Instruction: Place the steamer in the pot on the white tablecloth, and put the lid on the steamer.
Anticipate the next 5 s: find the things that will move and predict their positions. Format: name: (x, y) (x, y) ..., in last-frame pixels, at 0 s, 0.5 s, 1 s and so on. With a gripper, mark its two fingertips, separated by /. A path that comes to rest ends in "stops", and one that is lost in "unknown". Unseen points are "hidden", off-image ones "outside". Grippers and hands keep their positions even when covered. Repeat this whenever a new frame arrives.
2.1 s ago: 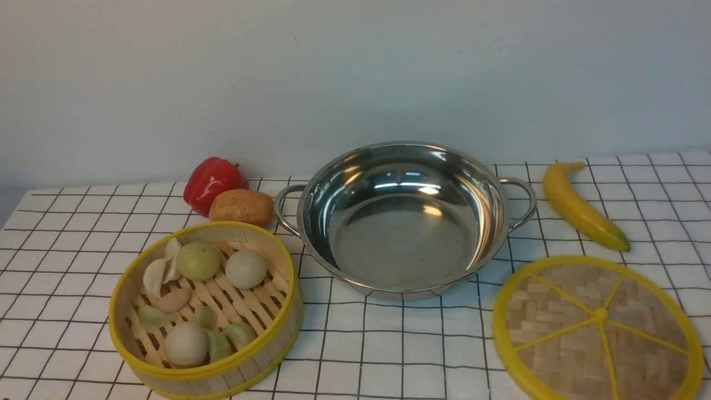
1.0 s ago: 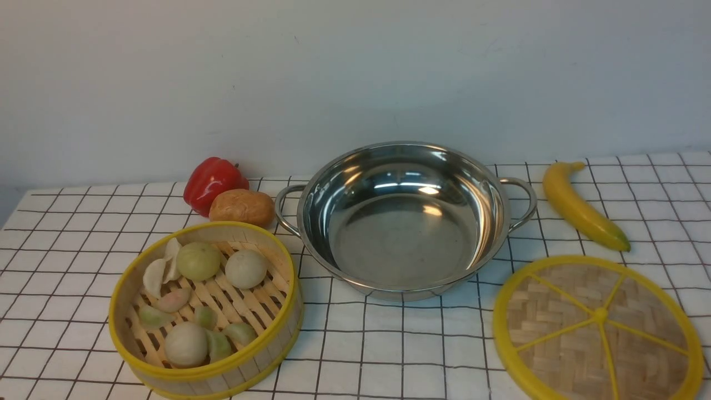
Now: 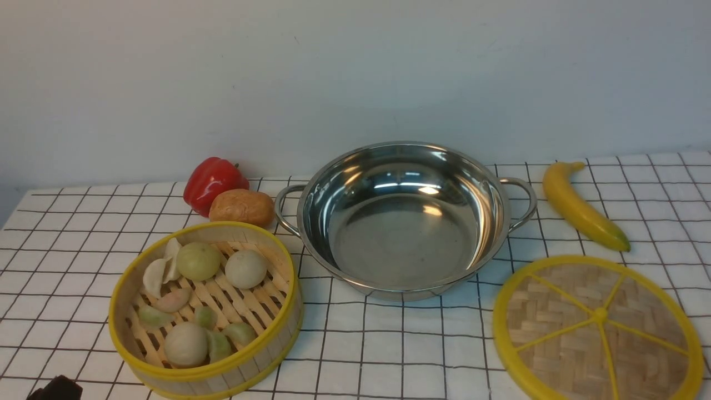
bamboo steamer with dumplings: (206, 310) (206, 310) (206, 310) (206, 310) (206, 310) (206, 310) (204, 309) (191, 304) (181, 290) (283, 196) (401, 180)
robot's left gripper: outside/(70, 390) outside (26, 249)/(60, 245) (36, 285)/(66, 279) (103, 321)/(125, 310) (104, 317)/(126, 307) (104, 320)/(125, 311) (112, 317)/(117, 315) (71, 285)/(77, 284) (204, 160)/(209, 160) (341, 149)/(346, 149)

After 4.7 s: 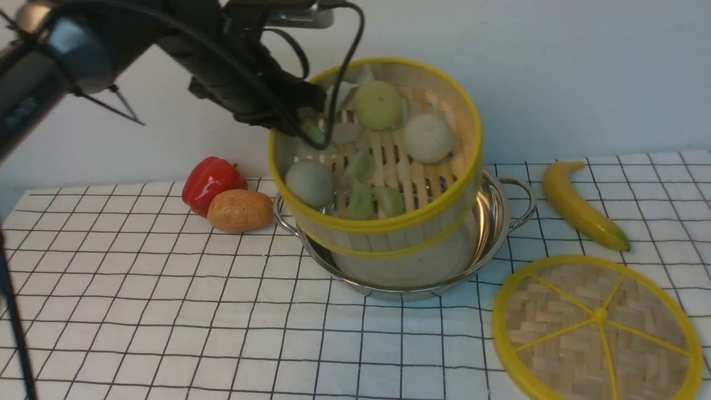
bamboo steamer with dumplings: (377, 158) (417, 194) (412, 203) (407, 211) (402, 220) stops
robot's left gripper: (287, 126)/(292, 127) (344, 163)/(348, 164) (337, 186)/(341, 187) (337, 192)/(341, 193) (332, 184)/(355, 188) (288, 99)/(315, 107) outside (78, 73)/(78, 73) outside outside outside
robot's right gripper: outside outside outside outside outside outside (673, 272)/(697, 276) (603, 245)/(626, 242) (606, 264)/(630, 258) (593, 297)/(615, 292) (588, 305)/(610, 300)

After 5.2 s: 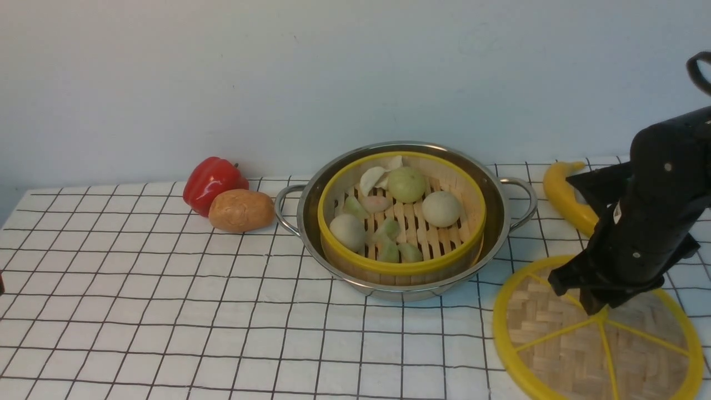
yellow-rimmed woven lid: (598, 332) (598, 332) (602, 338) (609, 336) (518, 262) (423, 204) (411, 204) (411, 208) (409, 206) (407, 207) (404, 209)
robot's right gripper: (588, 305)/(610, 300) (587, 314)/(608, 308) (596, 316)/(608, 313) (616, 329)/(630, 326) (557, 236)/(571, 234) (408, 170)/(420, 169) (415, 175)/(427, 173) (412, 176)/(423, 174) (408, 170)/(419, 167) (405, 166)/(416, 164) (400, 174)/(410, 171)

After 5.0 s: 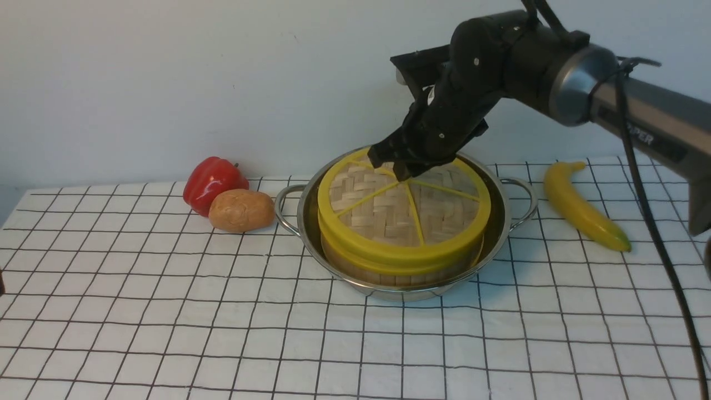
robot's left gripper: outside outside outside outside outside outside outside (54, 308)/(61, 311) (44, 275)/(54, 280) stops
robot's right gripper: (400, 174)/(410, 171) (397, 177)/(407, 174) (394, 179)/(404, 177) (390, 188)/(408, 183) (399, 150)/(437, 137) outside (671, 111)/(671, 111) outside outside outside outside

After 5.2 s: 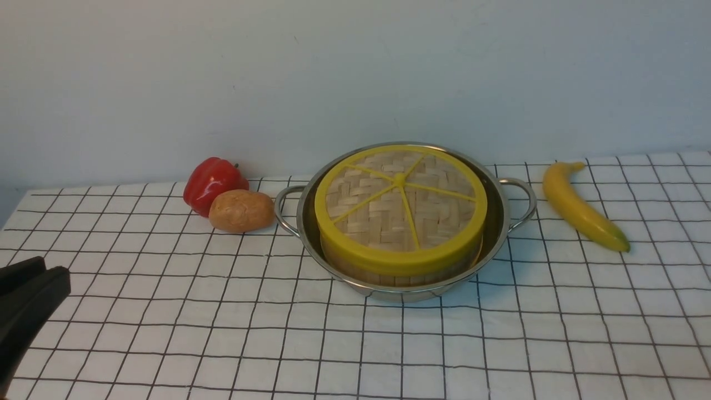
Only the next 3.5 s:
robot's left gripper: (39, 272)/(58, 281) (37, 271)/(60, 282) (20, 266)/(47, 279) outside outside outside stops

